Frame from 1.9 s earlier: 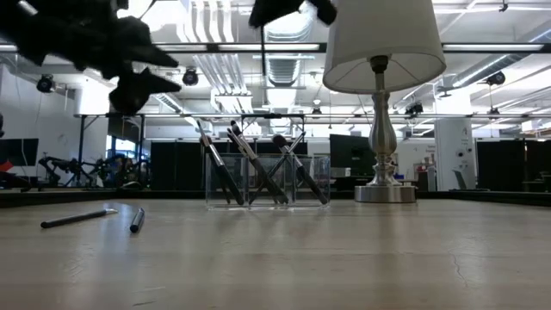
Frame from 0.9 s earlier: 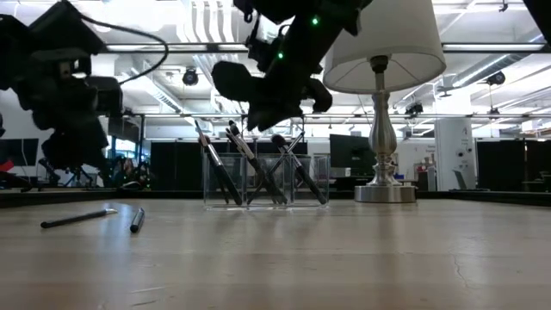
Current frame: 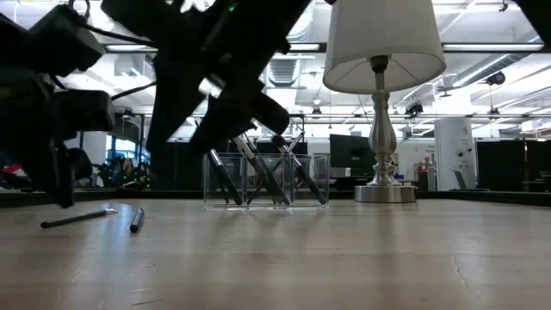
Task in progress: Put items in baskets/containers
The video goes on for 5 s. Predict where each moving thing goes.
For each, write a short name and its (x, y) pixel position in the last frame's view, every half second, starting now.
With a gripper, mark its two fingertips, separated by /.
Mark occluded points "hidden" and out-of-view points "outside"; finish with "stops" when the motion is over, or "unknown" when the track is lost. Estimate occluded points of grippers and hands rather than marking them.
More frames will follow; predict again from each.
dark-bristled makeup brush: (138, 220) (138, 220) (118, 220) (105, 220) (104, 220) (104, 220) (107, 220) (115, 219) (130, 192) (125, 193) (117, 211)
light-bristled makeup brush: (79, 218) (99, 217) (101, 217) (93, 217) (93, 217) (93, 217) (93, 217) (87, 215) stops
robot's left gripper: (67, 199)/(55, 184) (93, 220)/(82, 213) (100, 219)/(90, 211) (101, 217)/(90, 209) (103, 216)/(95, 207) (57, 216)/(37, 208) (37, 208)/(19, 198) (38, 205)/(24, 194) (55, 173)/(39, 149) (105, 115)/(98, 80) (121, 113)/(117, 74)
robot's right gripper: (154, 148)/(183, 158) (144, 184)/(176, 183) (148, 209)/(181, 206) (121, 184)/(137, 173) (131, 183)/(132, 175) (136, 198)/(133, 190) (151, 224)/(147, 217) (169, 242)/(168, 241) (181, 196)/(180, 196) (173, 112)/(173, 112) (172, 92)/(172, 92)

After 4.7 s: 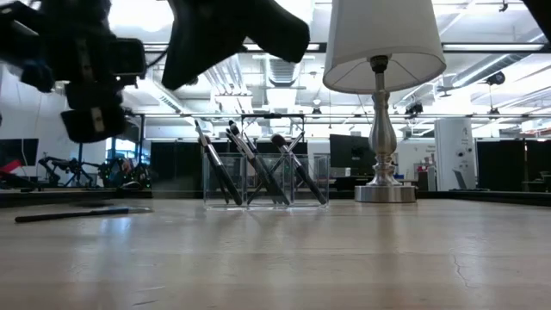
dark-bristled makeup brush: (116, 205) (117, 216) (118, 226) (121, 230) (111, 229) (105, 228) (105, 226) (104, 226) (103, 226) (112, 227) (122, 227)
robot's left gripper: (118, 84)/(112, 44) (119, 135)/(116, 98) (104, 160)/(101, 124) (89, 170)/(84, 132) (103, 164)/(87, 123) (99, 195)/(83, 155) (116, 210)/(103, 173) (117, 215)/(104, 179) (84, 207)/(68, 180) (90, 208)/(75, 184) (89, 211)/(74, 188)
robot's right gripper: (170, 88)/(170, 88) (167, 137)/(167, 137) (137, 181)/(142, 180) (176, 255)/(182, 249) (184, 258)/(184, 257) (158, 226)/(158, 226) (156, 216)/(156, 216) (160, 205)/(160, 205) (157, 197)/(164, 196) (158, 233)/(161, 228) (204, 262)/(204, 261)

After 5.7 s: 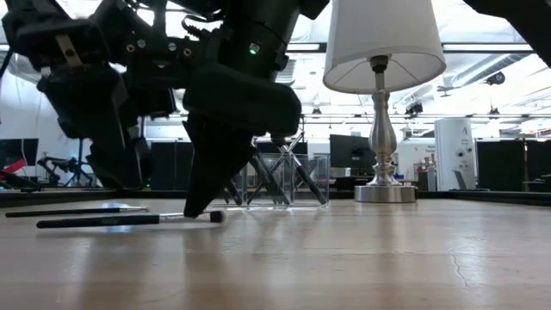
dark-bristled makeup brush: (130, 220) (132, 222) (131, 223) (133, 221) (142, 221) (152, 220) (170, 205) (166, 219) (178, 218) (200, 214) (205, 212)
robot's left gripper: (132, 178)/(118, 148) (136, 220)/(125, 193) (144, 245)/(130, 230) (153, 233)/(135, 231) (149, 232)/(138, 235) (136, 271)/(135, 272) (169, 206)/(169, 206) (168, 172)/(168, 172) (135, 214)/(134, 214) (138, 195)/(138, 195) (159, 195)/(159, 195)
robot's right gripper: (192, 214)/(192, 214) (186, 189)/(186, 189) (199, 200)/(199, 198) (246, 185)/(243, 176) (303, 182)/(296, 170) (311, 179)/(308, 169) (316, 104)/(317, 100) (334, 120)/(341, 118) (248, 195)/(253, 196) (225, 177)/(226, 177) (243, 221)/(244, 221)

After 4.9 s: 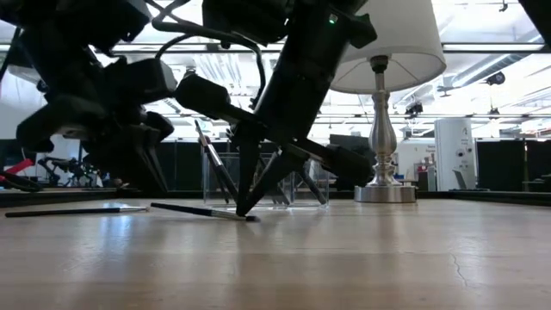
dark-bristled makeup brush: (205, 212) (204, 212) (202, 212) (202, 208) (204, 187) (213, 81) hidden hidden hidden hidden hidden
robot's left gripper: (160, 192)/(160, 192) (154, 196)/(154, 197) (159, 194)/(142, 197) (163, 208)/(156, 211) (165, 198)/(164, 198) (190, 89)/(189, 89) outside outside outside outside outside
robot's right gripper: (243, 220)/(243, 220) (247, 224)/(247, 224) (248, 226)/(249, 227) (244, 225)/(245, 226) (255, 163)/(256, 163) (307, 44)/(307, 45) outside outside outside outside outside

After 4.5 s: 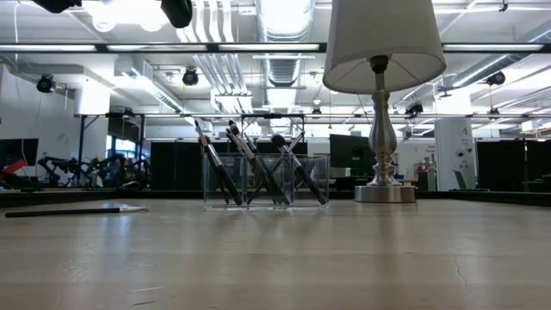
dark-bristled makeup brush: hidden hidden (260, 51) (237, 118) (228, 154) (228, 163) (227, 166) (225, 168) stops
light-bristled makeup brush: (77, 211) (77, 211) (77, 211) (77, 211) (77, 211) (78, 212) (79, 213) (80, 215) (63, 220) (45, 224) (34, 226)
robot's left gripper: outside outside (170, 95)/(173, 81) (142, 122)/(144, 108) (114, 156)/(115, 146) (92, 164)/(92, 152) (90, 191)/(91, 186) (108, 219)/(111, 213) (122, 181)/(119, 166) (11, 218)/outside (19, 221)/(6, 218)
robot's right gripper: outside outside (258, 63)/(260, 64) (235, 97)/(237, 98) (229, 124)/(231, 125) (218, 107)/(237, 113) (228, 95)/(246, 97) (231, 90)/(250, 94) (215, 99)/(233, 106) (65, 158)/(94, 164) (91, 215)/(107, 213)

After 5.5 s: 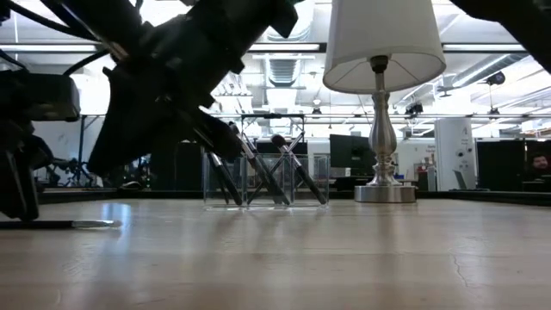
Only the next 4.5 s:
robot's left gripper: (29, 218)/(18, 214) (31, 217)/(19, 214) (31, 217)/(20, 214) (29, 218)/(17, 214) outside outside (16, 189)/(15, 189) outside outside outside
robot's right gripper: (93, 172)/(97, 173) (95, 201)/(96, 201) (100, 199)/(101, 199) (108, 235)/(108, 236) (111, 238)/(112, 238) (113, 238)/(113, 239) (162, 159)/(163, 159) outside outside outside

